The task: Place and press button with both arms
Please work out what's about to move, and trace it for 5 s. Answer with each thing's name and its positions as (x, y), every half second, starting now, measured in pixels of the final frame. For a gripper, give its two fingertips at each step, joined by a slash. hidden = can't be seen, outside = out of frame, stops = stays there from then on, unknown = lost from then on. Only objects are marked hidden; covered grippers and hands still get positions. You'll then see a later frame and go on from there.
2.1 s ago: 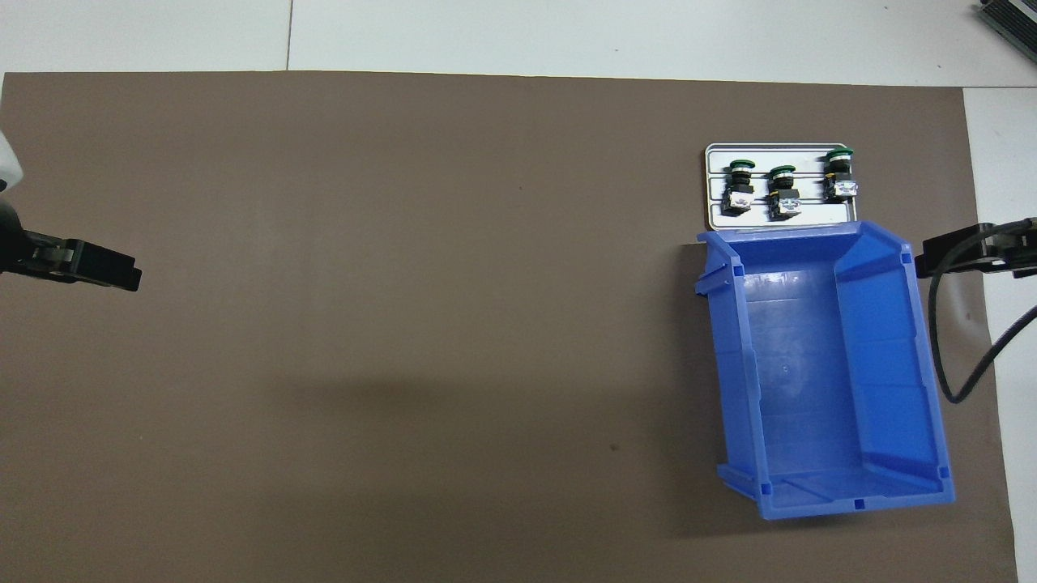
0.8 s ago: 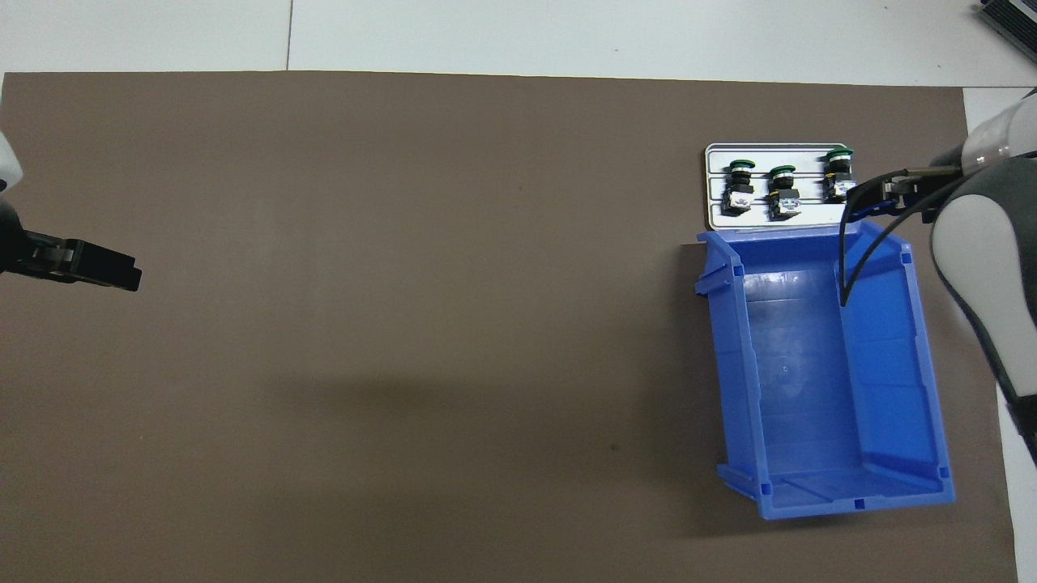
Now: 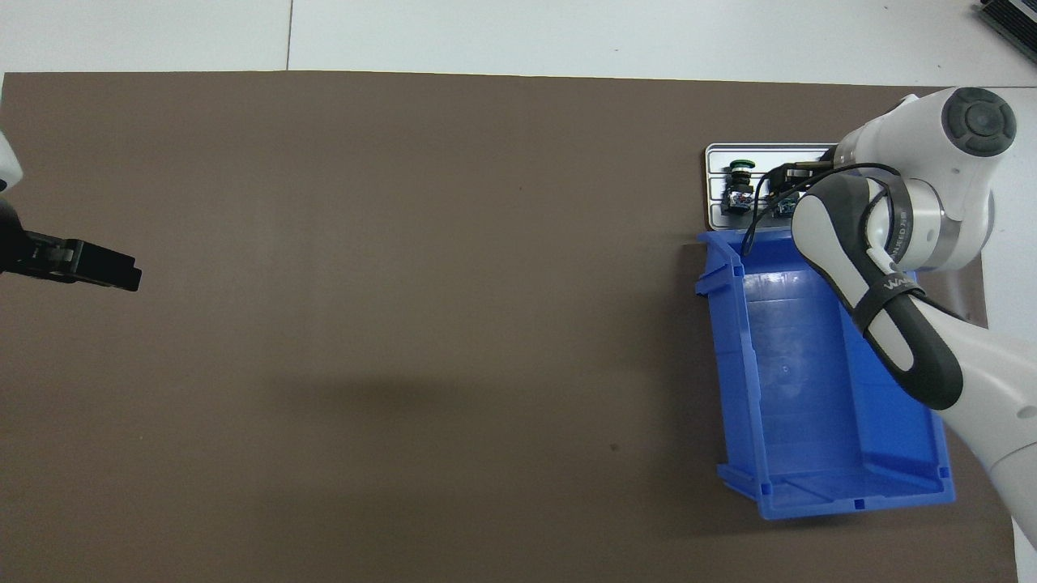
green-capped push button: (784, 191) (784, 191) (788, 190) hidden hidden hidden hidden hidden hidden (465, 282) (465, 282)
robot's left gripper: (125, 276)/(34, 266) (125, 276)/(34, 266) (125, 276)/(34, 266) (125, 276)/(34, 266) (125, 276)/(34, 266) (125, 276)/(34, 266) (125, 276)/(34, 266) (127, 279)/(36, 269) (133, 280)/(44, 265) (140, 294)/(68, 247) (236, 307)/(203, 233)
robot's right gripper: (823, 189)/(776, 187) (807, 198)/(766, 195) (797, 199)/(771, 197) (810, 183)/(785, 181) (746, 185)/(718, 183) (619, 220)/(593, 208) (515, 268)/(498, 247) (465, 283)/(458, 258) (469, 300)/(463, 260) (520, 275)/(508, 221) (688, 248)/(647, 192)

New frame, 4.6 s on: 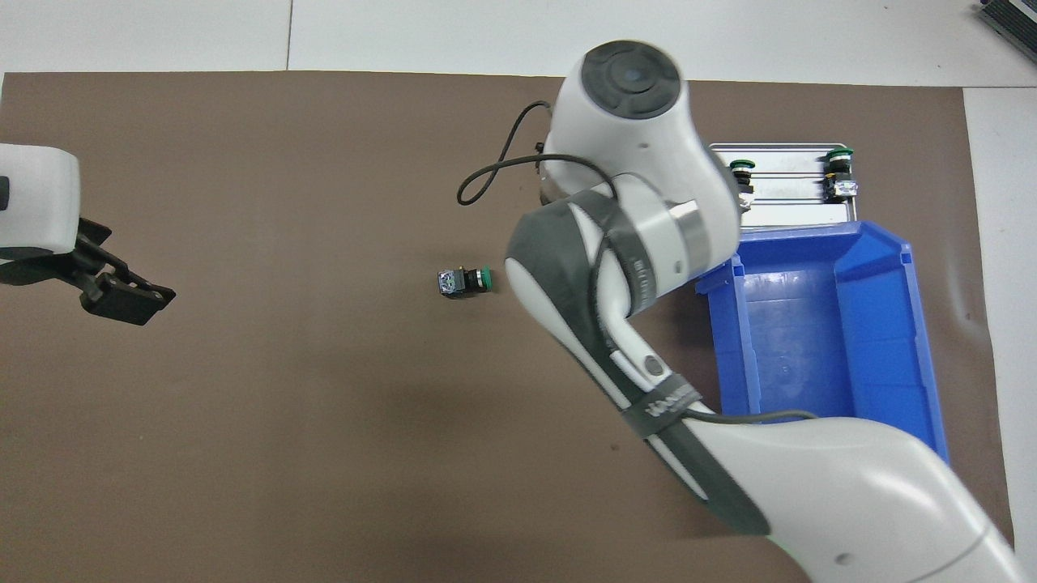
green-capped push button: (465, 282) (465, 282) (465, 282) hidden hidden hidden hidden hidden (349, 234) (309, 239) (328, 258)
robot's left gripper: (157, 294)/(94, 236) (267, 310)/(241, 235) (377, 293)/(361, 227) (446, 305)/(429, 247) (481, 299)/(463, 248) (484, 301)/(467, 254) (471, 275)/(466, 257) (461, 241)/(455, 221) (363, 224)/(354, 204) (307, 248)/(299, 229) (331, 263)/(321, 245)
robot's right gripper: (567, 259)/(549, 202) (731, 248)/(681, 195) (865, 275)/(788, 241) (869, 308)/(795, 289) (894, 298)/(819, 280) (916, 278)/(838, 257) (951, 271)/(873, 256) outside/(951, 260) (1016, 275)/(928, 263) stops

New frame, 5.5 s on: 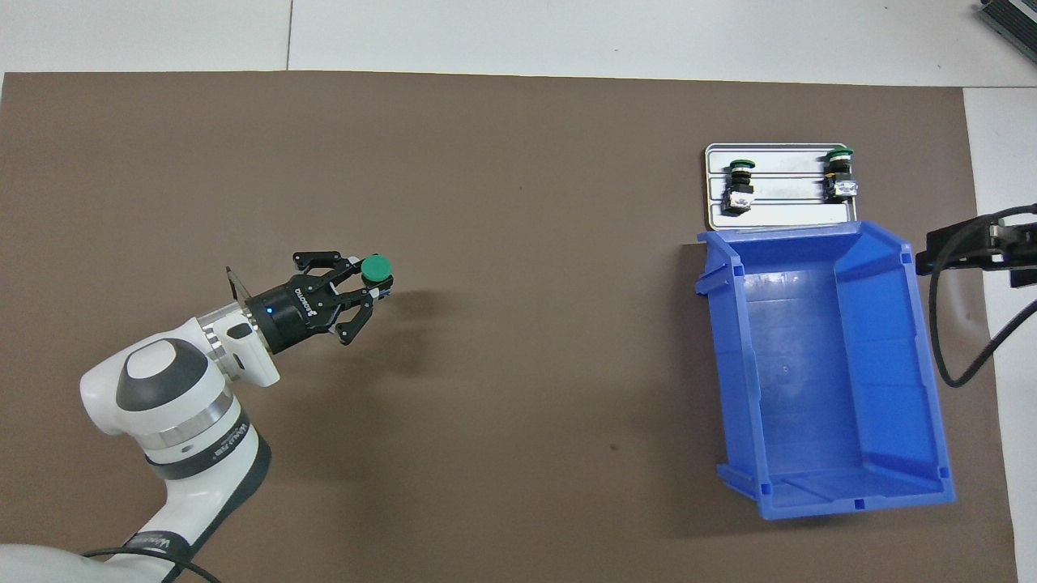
green-capped push button: (376, 272) (434, 290) (449, 306) (451, 315) (453, 324) stops
robot's left gripper: (384, 271)/(372, 253) (443, 285)/(431, 269) (458, 305)/(447, 288) (458, 312)/(446, 293) (457, 324)/(438, 296) (458, 332)/(439, 303) (441, 337)/(424, 307) (395, 335)/(381, 307) (342, 330)/(331, 302) (319, 318)/(308, 294) (330, 302)/(317, 287)

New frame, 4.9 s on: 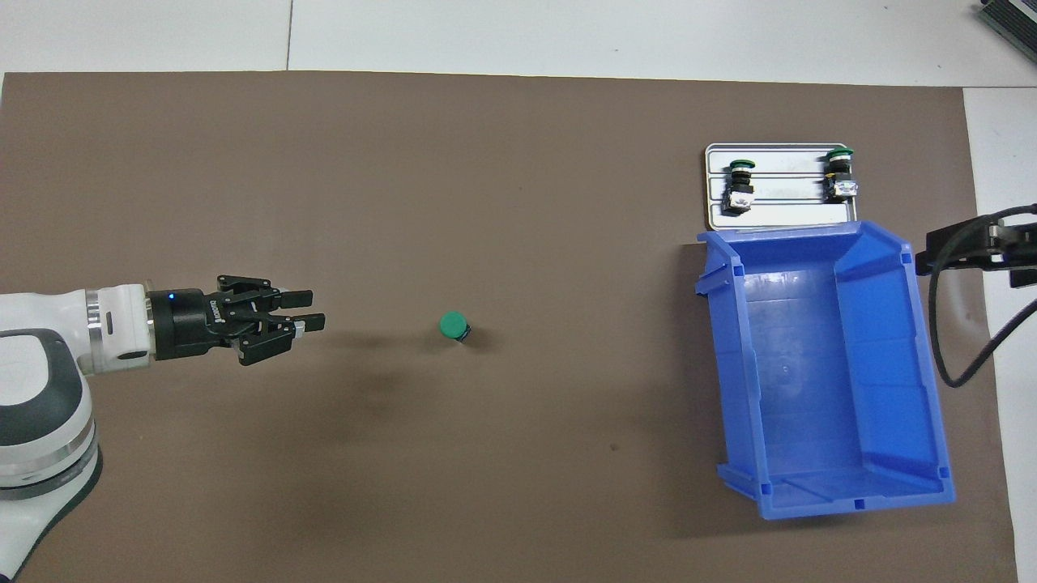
robot's left gripper: (329, 304)/(316, 289) (360, 275)/(344, 268) (396, 283)/(395, 283) (422, 297)/(421, 297) (442, 306)/(441, 306) (448, 311)/(448, 311) (451, 307)/(443, 305) (407, 293)/(345, 274) (283, 286)/(213, 268) (174, 256)/(88, 243) (154, 255)/(64, 242)

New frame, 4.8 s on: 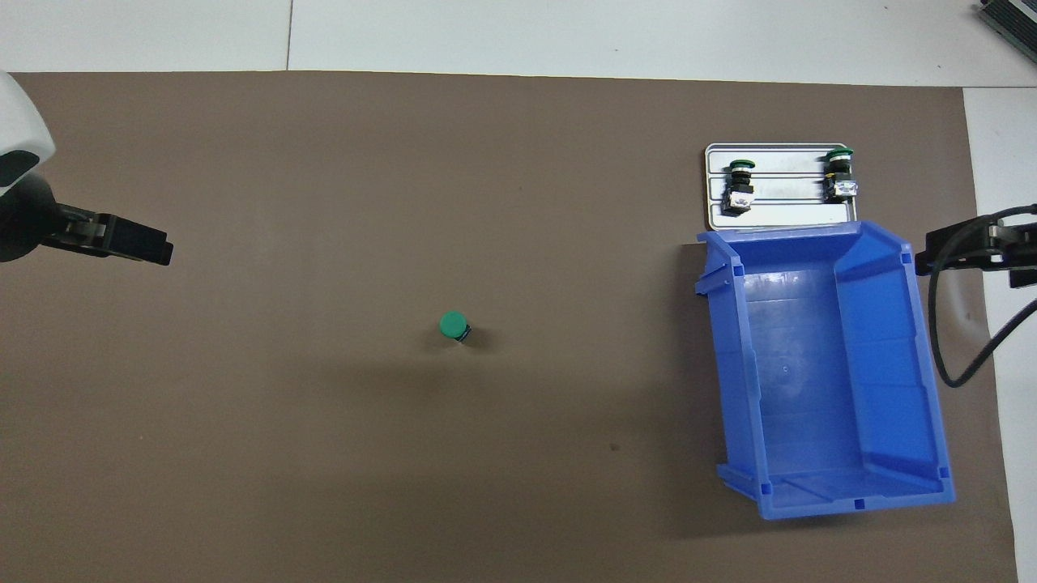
robot's left gripper: (153, 247)/(63, 234) (156, 268)/(67, 254) (157, 287)/(69, 274) (152, 280)/(61, 267) (152, 270)/(61, 256) stops
robot's right gripper: (1010, 279)/(922, 268) (992, 280)/(903, 272) (810, 256)/(724, 251) (582, 296)/(511, 284) (503, 303)/(446, 288) (486, 298)/(433, 284) (488, 302)/(437, 289) (489, 308)/(440, 295) (488, 312)/(438, 301) (484, 320)/(438, 310) (478, 327)/(438, 318)

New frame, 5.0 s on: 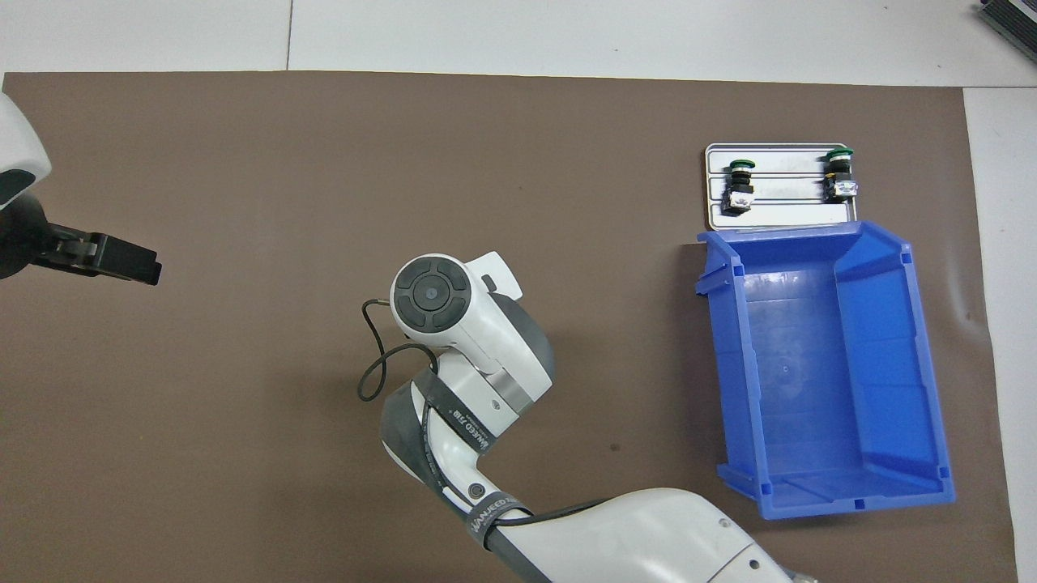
green-capped push button: hidden hidden hidden hidden hidden hidden hidden (830, 227) (802, 266) (789, 280) (787, 282)
robot's right gripper: (477, 327)/(438, 318) (476, 330)/(438, 322) (472, 330)/(442, 323) (471, 330)/(443, 324) (493, 303)/(465, 296) (622, 231)/(590, 224) (773, 199)/(740, 194) (835, 234)/(803, 228) (806, 278)/(776, 271) (789, 286)/(761, 280) (784, 288)/(757, 281)

